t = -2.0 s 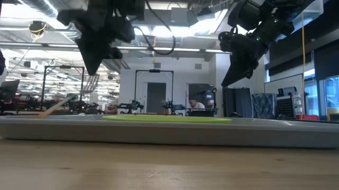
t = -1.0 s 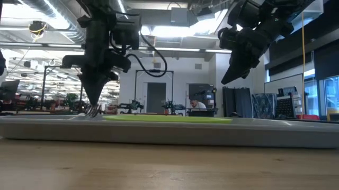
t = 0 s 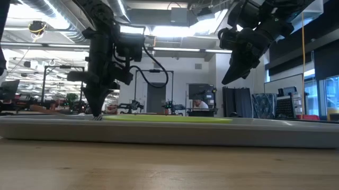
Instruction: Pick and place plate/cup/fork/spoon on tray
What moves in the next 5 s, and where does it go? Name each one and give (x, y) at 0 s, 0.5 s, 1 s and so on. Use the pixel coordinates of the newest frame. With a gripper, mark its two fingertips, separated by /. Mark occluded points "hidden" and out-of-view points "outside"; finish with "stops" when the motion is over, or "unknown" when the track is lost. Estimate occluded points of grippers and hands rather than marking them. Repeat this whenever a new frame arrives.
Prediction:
metal fork with orange handle: (68, 114) (77, 122) stops
robot's left gripper: (97, 115)/(97, 115) (103, 111)/(103, 111) (85, 107)/(85, 107) (100, 89)/(100, 89) (83, 86)/(83, 86) (76, 87)/(79, 88) (80, 100)/(83, 101) (73, 115)/(76, 116) (74, 115)/(77, 116) (74, 116)/(78, 117) (77, 117)/(79, 118)

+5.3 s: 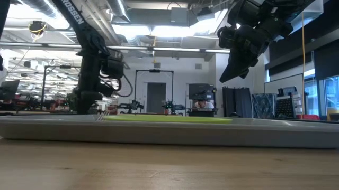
robot's left gripper: (82, 118)/(83, 119) (81, 118)/(84, 119) (81, 109)/(84, 110) (85, 104)/(89, 104) (74, 107)/(77, 108) (75, 112)/(78, 112) (80, 112)/(83, 112) (86, 107)/(89, 108) (87, 100)/(89, 100) (79, 103)/(81, 103) (85, 106)/(85, 106)

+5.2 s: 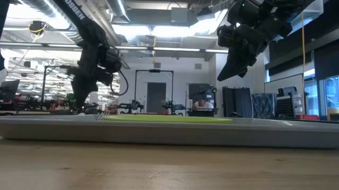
robot's left gripper: (81, 106)/(80, 105) (65, 101)/(67, 101) (60, 111)/(63, 112) (64, 117)/(67, 118) (67, 116)/(67, 116) (56, 110)/(59, 112) (69, 113)/(72, 114) (73, 114)/(76, 115) (72, 116)/(75, 117) (72, 117)/(75, 118) (73, 120)/(74, 120)
robot's right gripper: (218, 80)/(218, 80) (218, 80)/(218, 80) (218, 80)/(218, 80) (218, 80)/(218, 80) (214, 76)/(214, 76) (213, 75)/(213, 75) stops

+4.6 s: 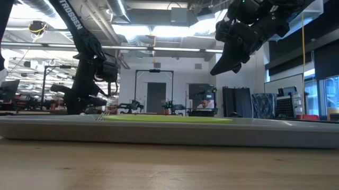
metal spoon with orange handle: hidden hidden hidden (73, 109) (78, 87) (80, 71) (76, 62) (86, 83) (84, 100) (77, 113) hidden
robot's left gripper: (72, 118)/(75, 119) (73, 120)/(73, 120) (76, 113)/(76, 113) (77, 107)/(77, 107) (87, 88)/(87, 88) (86, 67)/(86, 67) (88, 60)/(88, 60) (99, 83)/(99, 83) (95, 96)/(95, 96) (85, 111)/(85, 111) (82, 123)/(82, 123)
robot's right gripper: (211, 74)/(211, 74) (211, 74)/(211, 74) (211, 74)/(211, 74) (211, 74)/(211, 74) (211, 74)/(211, 74) (218, 58)/(218, 58) (220, 52)/(219, 52) (220, 52)/(220, 52) (222, 48)/(222, 49) stops

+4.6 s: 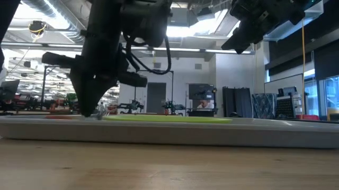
dark translucent cup: (264, 108) (264, 108) (264, 108) (264, 108) (264, 108) (264, 108) (264, 108) (264, 107) (250, 85) (239, 79) (238, 88)
robot's left gripper: (84, 114)/(84, 114) (83, 123)/(83, 123) (89, 96)/(89, 96) (120, 42)/(120, 42) (125, 27)/(125, 27) (125, 29)/(125, 29) (124, 35)/(124, 35) (125, 36)/(125, 36) (125, 36)/(125, 36) (121, 28)/(121, 28) (122, 12)/(122, 12)
robot's right gripper: (222, 48)/(222, 49) (222, 49)/(222, 49) (222, 48)/(222, 49) (236, 36)/(236, 36) (260, 39)/(261, 40) (258, 71)/(262, 71) (255, 90)/(258, 89) (258, 98)/(259, 98) (253, 74)/(253, 74) (238, 56)/(238, 56) (243, 71)/(242, 71)

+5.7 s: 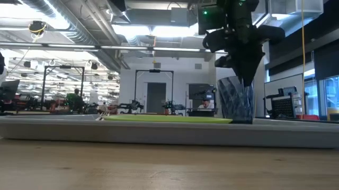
robot's left gripper: (124, 11)/(124, 11) (124, 11)/(124, 11) (112, 21)/(112, 21) (101, 74)/(101, 74) (86, 110)/(86, 110) (73, 114)/(73, 114) (40, 113)/(40, 113) (17, 135)/(17, 135) (29, 134)/(29, 134) (34, 131)/(34, 131) (50, 131)/(50, 131)
robot's right gripper: (247, 86)/(244, 87) (242, 72)/(238, 74) (231, 46)/(228, 47) (223, 20)/(221, 22) (223, 19)/(221, 22) (219, 18)/(218, 20) (218, 17)/(216, 19) stops

